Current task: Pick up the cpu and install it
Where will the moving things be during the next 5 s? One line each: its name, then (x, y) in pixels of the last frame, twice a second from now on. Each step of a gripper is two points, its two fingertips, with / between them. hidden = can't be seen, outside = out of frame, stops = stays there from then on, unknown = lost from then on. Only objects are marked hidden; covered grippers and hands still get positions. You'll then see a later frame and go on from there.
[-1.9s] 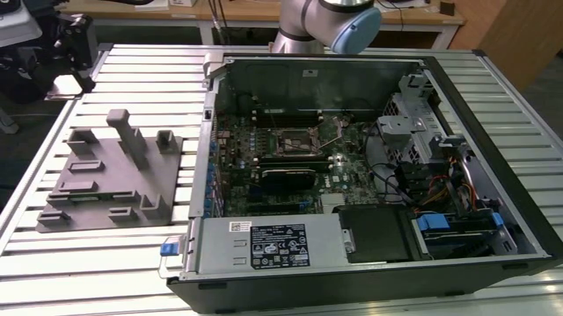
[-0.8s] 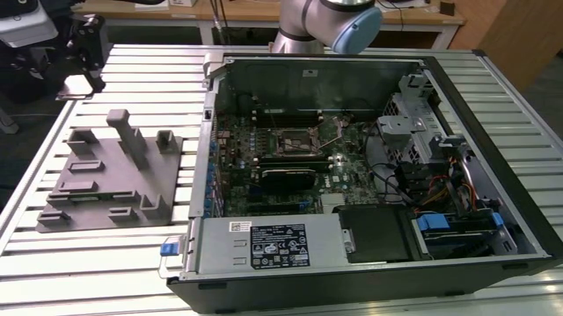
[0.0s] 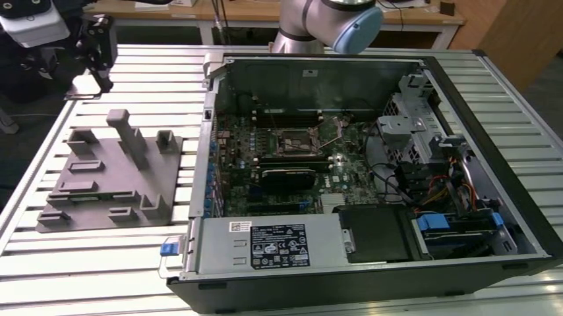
silver square CPU: (84, 87) (89, 87) (93, 87) (99, 87) (103, 87) (108, 87) (113, 87) (117, 87) (122, 87) (126, 87) (132, 87)
gripper: (110, 98)/(78, 99) (115, 98)/(83, 99) (120, 98)/(87, 99) (124, 98)/(92, 99) (128, 98)/(96, 99) (132, 98)/(100, 99) (137, 98)/(105, 98) (141, 98)/(109, 98) (146, 98)/(114, 98) (150, 98)/(119, 98) (155, 97)/(123, 98)

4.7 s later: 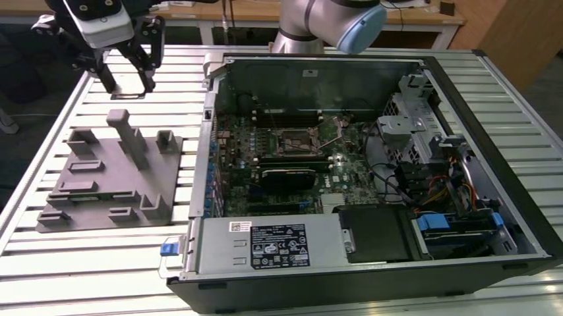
silver square CPU: (128, 87) (134, 87) (139, 87) (144, 87) (149, 87) (153, 87) (157, 86) (162, 86) (166, 86) (170, 86) (174, 86)
gripper: (152, 97)/(120, 98) (157, 97)/(125, 98) (162, 97)/(131, 98) (167, 97)/(136, 98) (171, 97)/(140, 98) (175, 97)/(144, 98) (179, 97)/(148, 98) (183, 97)/(152, 98) (187, 97)/(156, 98) (191, 97)/(161, 98) (195, 97)/(164, 98)

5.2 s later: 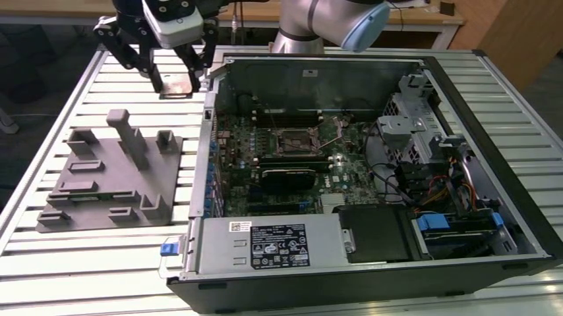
silver square CPU: (176, 86) (180, 86) (185, 86) (190, 86) (195, 86) (200, 86) (204, 86) (209, 86) (214, 86) (219, 86) (223, 86)
gripper: (197, 97)/(166, 98) (201, 97)/(170, 98) (205, 97)/(174, 98) (210, 97)/(179, 97) (214, 97)/(184, 97) (218, 97)/(188, 97) (222, 97)/(192, 97) (227, 97)/(197, 97) (232, 96)/(201, 97) (236, 96)/(206, 97) (241, 96)/(211, 97)

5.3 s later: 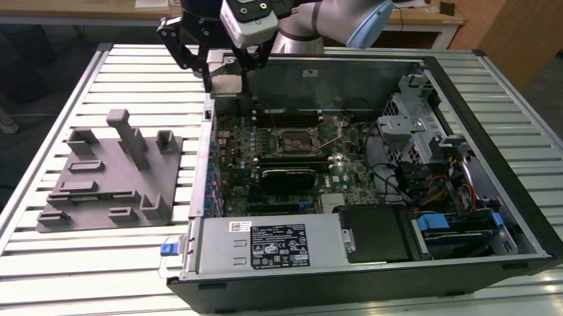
silver square CPU: (226, 86) (230, 86) (234, 86) (239, 86) (243, 86) (247, 86) (251, 86) (255, 86) (259, 86) (263, 86) (269, 86)
gripper: (243, 96)/(214, 97) (247, 96)/(218, 97) (251, 96)/(222, 97) (255, 96)/(225, 97) (259, 96)/(229, 97) (263, 96)/(234, 97) (267, 96)/(238, 97) (271, 96)/(242, 97) (275, 96)/(245, 97) (278, 96)/(249, 96) (283, 96)/(254, 96)

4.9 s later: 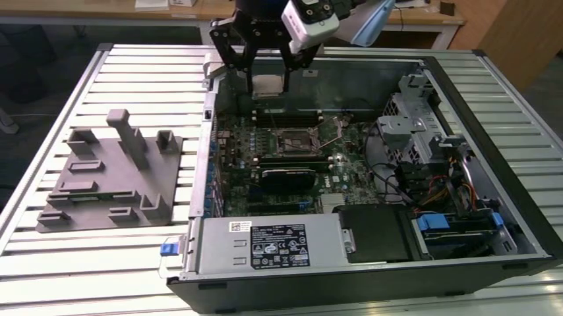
silver square CPU: (267, 86) (273, 86) (279, 86) (283, 86) (288, 86) (292, 86) (295, 86) (300, 86) (305, 86) (311, 86) (314, 85)
gripper: (282, 96)/(253, 96) (288, 96)/(259, 96) (294, 96)/(265, 96) (298, 95)/(269, 96) (302, 95)/(273, 96) (305, 95)/(277, 96) (309, 95)/(280, 96) (313, 95)/(284, 96) (318, 95)/(289, 96) (323, 95)/(294, 96) (326, 95)/(298, 95)

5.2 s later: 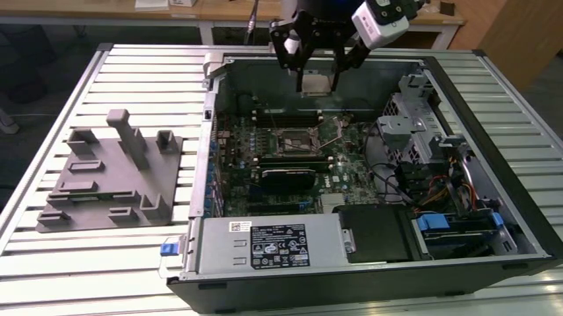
silver square CPU: (316, 85) (320, 85) (324, 85) (329, 85) (336, 85) (343, 85) (345, 84) (343, 82) (339, 82) (331, 84) (325, 85)
gripper: (328, 95)/(299, 95) (332, 94)/(304, 95) (336, 94)/(308, 95) (340, 94)/(312, 95) (346, 94)/(318, 95) (354, 94)/(326, 95) (356, 93)/(328, 94) (353, 90)/(325, 90) (349, 91)/(322, 92) (341, 92)/(314, 93) (336, 93)/(309, 94)

